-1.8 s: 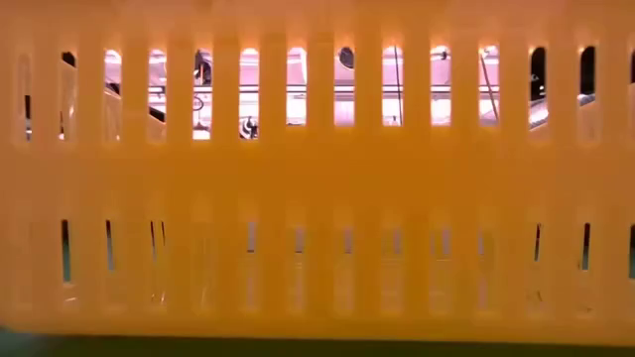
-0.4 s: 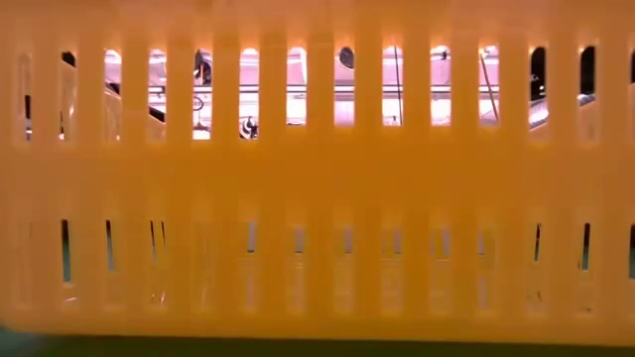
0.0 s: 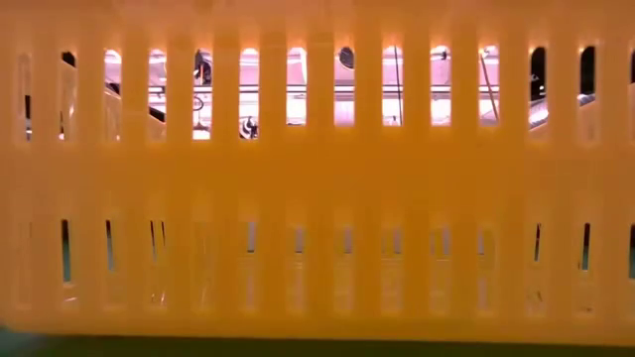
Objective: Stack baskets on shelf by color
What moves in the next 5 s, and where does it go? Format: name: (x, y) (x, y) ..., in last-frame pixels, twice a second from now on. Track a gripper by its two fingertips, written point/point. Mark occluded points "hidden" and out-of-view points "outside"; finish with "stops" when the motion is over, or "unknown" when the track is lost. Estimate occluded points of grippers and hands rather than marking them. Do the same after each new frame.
left gripper: (174, 134)/(154, 139) (174, 134)/(154, 139) (174, 134)/(154, 139) (170, 97)/(143, 111) (169, 70)/(137, 92) (183, 84)/(151, 106) (197, 97)/(165, 120) (207, 118)/(174, 137) (198, 142)/(162, 151) (182, 151)/(147, 155) (191, 156)/(154, 159)
right gripper: (526, 97)/(551, 99) (526, 97)/(551, 99) (524, 94)/(551, 97) (519, 89)/(545, 88) (510, 84)/(536, 82) (480, 84)/(511, 88) (450, 84)/(486, 94) (430, 89)/(467, 98) (416, 96)/(453, 100) (395, 91)/(441, 99) (391, 81)/(439, 92)

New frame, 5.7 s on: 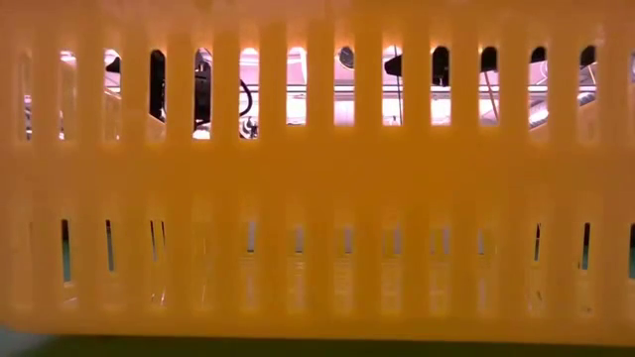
left gripper: (203, 164)/(164, 164) (189, 159)/(149, 159) (114, 146)/(74, 146) (60, 149)/(25, 144) (65, 143)/(30, 138) (102, 111)/(69, 106) (174, 77)/(149, 74) outside outside (68, 145)/(27, 140) (84, 154)/(40, 149)
right gripper: (385, 67)/(437, 83) (385, 63)/(437, 81) (385, 62)/(437, 81) (385, 60)/(437, 81) (385, 60)/(437, 81) (385, 65)/(437, 82) (372, 82)/(419, 87) (344, 67)/(374, 68) (433, 116)/(476, 105) (486, 139)/(536, 126) (486, 139)/(536, 124)

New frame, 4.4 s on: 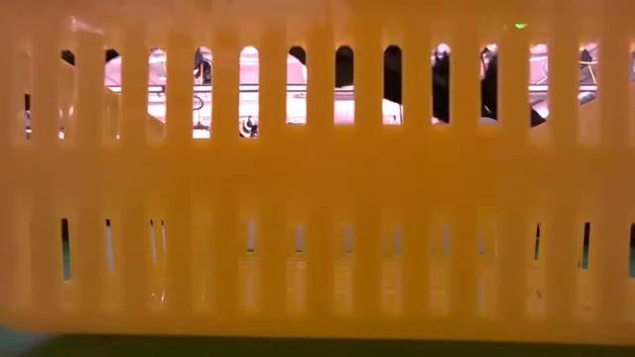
left gripper: (65, 144)/(25, 139) (81, 152)/(37, 147) (84, 154)/(40, 149) (84, 154)/(40, 149) (68, 131)/(30, 126) outside (243, 84)/(198, 87) (151, 114)/(112, 113) (62, 148)/(26, 143) (71, 160)/(33, 156) (86, 175)/(47, 175)
right gripper: (486, 139)/(536, 127) (486, 139)/(536, 124) (486, 151)/(536, 140) (486, 154)/(536, 144) (486, 147)/(536, 137) (427, 144)/(469, 138) outside outside outside outside outside

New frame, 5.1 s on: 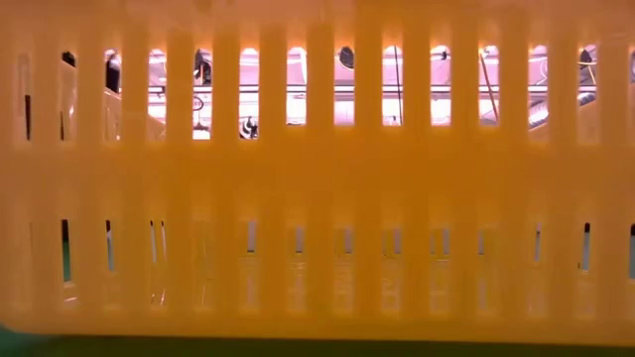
black slotted basket: hidden hidden (124, 238) (124, 238) (124, 238) (124, 231) (145, 166) (201, 88) (266, 73) (270, 121) (270, 121)
left gripper: (89, 178)/(50, 178) (102, 190)/(63, 190) (114, 198)/(74, 198) (114, 198)/(74, 198) (114, 198)/(74, 198) (121, 188)/(81, 188) (139, 130)/(105, 130) (189, 65)/(162, 66) (263, 55)/(243, 58) (268, 99)/(250, 97) (268, 99)/(250, 97)

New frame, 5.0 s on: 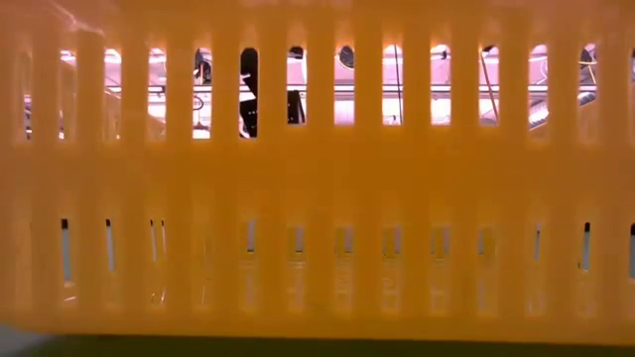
white plastic basket: (332, 238) (332, 238) (332, 238) (332, 238) (332, 238) (332, 238) (330, 231) (317, 188) (279, 128) (220, 102) (126, 150)
left gripper: (268, 99)/(250, 97) (274, 103)/(252, 104) (277, 74)/(255, 79) outside (299, 100)/(272, 95) (280, 140)/(247, 144) (269, 163)/(243, 163) (257, 141)/(237, 141) (222, 87)/(201, 88) (155, 57)/(132, 61) (81, 101)/(57, 100)
right gripper: (483, 52)/(511, 45) (483, 52)/(511, 45) (483, 52)/(511, 45) (483, 56)/(512, 46) (482, 60)/(514, 50) (482, 64)/(516, 52) stops

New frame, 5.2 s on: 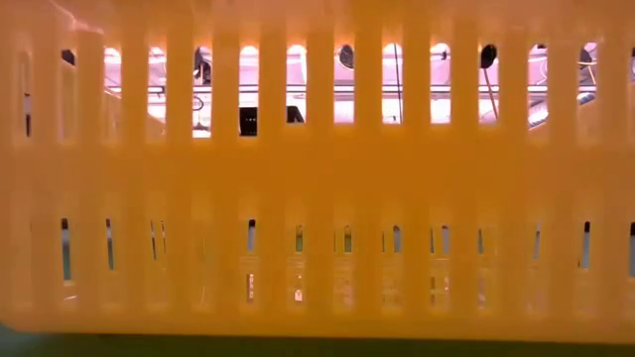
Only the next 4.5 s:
white plastic basket: (79, 188) (85, 207) (89, 216) stops
right gripper: (482, 67)/(516, 55) (482, 70)/(516, 58) outside outside (435, 77)/(461, 64) (488, 94)/(521, 99) (501, 134)/(536, 144) (491, 139)/(531, 149) (505, 104)/(538, 104) (536, 52)/(561, 45)

